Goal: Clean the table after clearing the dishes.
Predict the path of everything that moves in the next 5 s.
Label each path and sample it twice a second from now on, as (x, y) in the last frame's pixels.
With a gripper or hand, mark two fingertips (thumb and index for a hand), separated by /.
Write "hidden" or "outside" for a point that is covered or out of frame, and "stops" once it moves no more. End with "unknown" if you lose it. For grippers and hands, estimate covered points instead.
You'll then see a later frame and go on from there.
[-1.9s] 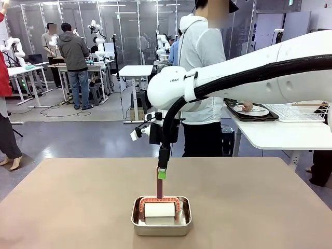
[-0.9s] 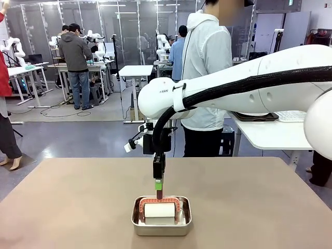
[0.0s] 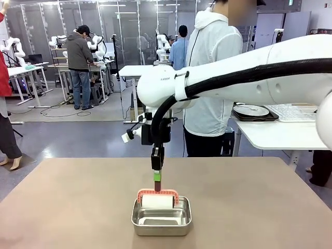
pink lint roller: (158, 193) (167, 170) (203, 175) (204, 176) (204, 176) (201, 180) (214, 183) (227, 187) (254, 187) (284, 187) (301, 186)
dark gray cloth: hidden (250, 75) hidden hidden hidden hidden hidden (249, 88) (248, 84) (246, 80) (243, 73)
human hand on the left: outside (246, 71)/(249, 73) outside outside outside outside outside (248, 81)/(248, 86) (246, 80)/(246, 84) (242, 78)/(243, 81) (243, 73)/(245, 75)
robot's right gripper: (159, 176)/(158, 178) (173, 152)/(170, 153) (213, 163)/(208, 162) (215, 165)/(211, 163) (216, 167)/(212, 164) (213, 172)/(209, 169) (215, 178)/(212, 175) (235, 180)/(232, 176) (268, 179)/(264, 176) (297, 176)/(291, 174) (310, 173)/(304, 172)

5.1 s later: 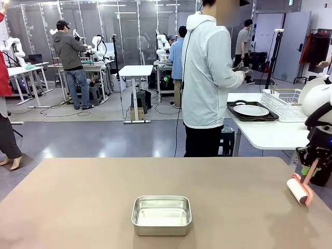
pink lint roller: (302, 186) (312, 168) (314, 165) (313, 166) (300, 159) (226, 150) (194, 172) (161, 193) (160, 192) (161, 198) (159, 197)
white plate: (251, 110) (251, 110) (251, 110) (251, 110) (251, 110) (251, 108) (253, 103) (254, 97) hidden hidden hidden
dark gray cloth: (242, 71) (239, 71) (237, 77) (235, 85) hidden hidden hidden hidden (253, 99) hidden hidden
human hand on the left: (243, 72)/(245, 74) (242, 74)/(243, 76) (253, 81)/(256, 83) (268, 90)/(272, 92) (252, 110)/(257, 111) outside outside outside outside outside outside
robot's right gripper: (311, 170)/(305, 169) (321, 149)/(315, 148) (320, 154)/(314, 153) (320, 152)/(314, 151) (306, 144)/(301, 144) (230, 138)/(226, 140) (179, 159)/(178, 163) (161, 177)/(160, 181) (160, 176)/(160, 181) (160, 182)/(160, 186) (159, 183)/(159, 187)

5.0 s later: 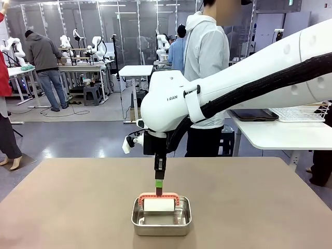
human hand on the left: outside outside outside outside outside (287, 105)/(289, 109) (209, 128)/(205, 129) (217, 125)/(213, 127) (220, 124)/(215, 126) (216, 125)/(212, 127) (198, 130)/(194, 133)
robot's right gripper: (159, 183)/(159, 187) (160, 188)/(159, 191) (160, 179)/(159, 193) (159, 167)/(158, 181) (159, 162)/(158, 177) (159, 163)/(158, 177) (159, 163)/(158, 177) (153, 144)/(150, 152) (199, 125)/(198, 115) (304, 159)/(310, 141) outside

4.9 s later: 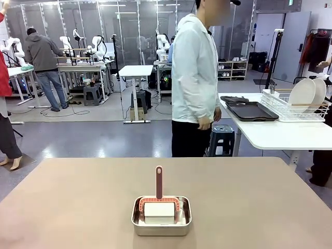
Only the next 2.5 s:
human hand on the left: (209, 127)/(204, 130) (156, 143)/(153, 145) (150, 145)/(148, 148) (147, 150)/(144, 153) (140, 155)/(137, 158) (132, 155)/(129, 159)
human hand on the right: (215, 119)/(217, 121) (203, 133)/(204, 137) (201, 146)/(202, 149) (200, 155)/(202, 158) (199, 157)/(202, 160) (194, 156)/(197, 160)

